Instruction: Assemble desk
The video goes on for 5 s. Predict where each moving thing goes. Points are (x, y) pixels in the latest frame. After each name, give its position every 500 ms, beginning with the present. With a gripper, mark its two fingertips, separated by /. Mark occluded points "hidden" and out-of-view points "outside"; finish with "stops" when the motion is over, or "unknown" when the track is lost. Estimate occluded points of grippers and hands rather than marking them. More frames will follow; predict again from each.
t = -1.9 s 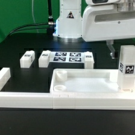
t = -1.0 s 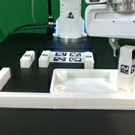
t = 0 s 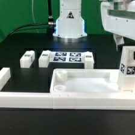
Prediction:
white table leg with tags: (128, 69) (128, 69) (128, 69) (128, 69) (127, 69) stops
gripper: (124, 53)/outside (117, 54)/outside (115, 57)/outside (115, 58)/outside (122, 58)/(134, 57) (121, 57)/(133, 58) (124, 56)/(133, 59) (124, 57)/(132, 59) (118, 55)/outside (115, 56)/outside (116, 58)/outside

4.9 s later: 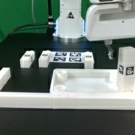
gripper: (116, 58)/outside (122, 58)/outside (122, 57)/outside (121, 57)/(132, 58) (126, 56)/(133, 58) (122, 55)/outside (119, 55)/outside (116, 58)/outside (121, 60)/outside (122, 60)/(134, 59) (125, 58)/outside

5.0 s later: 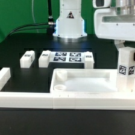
white table leg with tags: (126, 70) (126, 70) (126, 70) (126, 70) (126, 70) (126, 70) (125, 70) (120, 70) (113, 69) (109, 69) (109, 69)
white square tabletop: (90, 83) (90, 83) (90, 83) (90, 83) (90, 83) (90, 83) (89, 83) (87, 82) (84, 80) (83, 79) (83, 79)
gripper: (125, 58)/outside (126, 58)/outside (120, 58)/outside (116, 59)/outside (114, 61)/outside (120, 61)/(133, 59) (121, 61)/(133, 60) (115, 60)/(127, 61) (104, 59)/(116, 61) (103, 47)/(129, 49) (100, 44)/(126, 46)

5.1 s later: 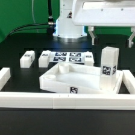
gripper: (99, 45)/(126, 46) (94, 46)/(119, 47) (92, 47)/(117, 48) (78, 53)/(100, 55) (77, 53)/(98, 55) (74, 54)/(94, 54) (75, 54)/(95, 55) (74, 55)/(94, 57) (76, 57)/(95, 59) (79, 59)/(98, 59) (79, 61)/(98, 61)

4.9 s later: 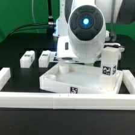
white table leg with tags: (109, 69) (113, 68) stops
white table leg with tags: (89, 60) hidden hidden (85, 49) (84, 48) (82, 44) (80, 46) (76, 45) (71, 50) (61, 52) (51, 49)
gripper: (79, 61)/(98, 60) (79, 60)/(97, 60) (83, 61)/(91, 61) (82, 54)/(90, 54) (79, 49)/(88, 48) (76, 43)/(86, 42) (74, 44)/(84, 43) (70, 37)/(81, 36) (63, 39)/(74, 39) (57, 39)/(68, 39) (46, 36)/(57, 36)

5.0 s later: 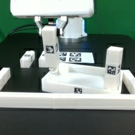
white table leg with tags: (51, 49) (51, 52) (48, 52) (51, 55) (52, 57) (52, 60) stops
gripper: (46, 36)/(57, 36) (46, 38)/(57, 39) (44, 39)/(55, 40) (48, 41)/(60, 42) (47, 44)/(58, 45) (48, 48)/(59, 49) (44, 47)/(62, 49) (37, 35)/(63, 35) (38, 36)/(63, 37) (41, 45)/(66, 45) (40, 46)/(67, 46)

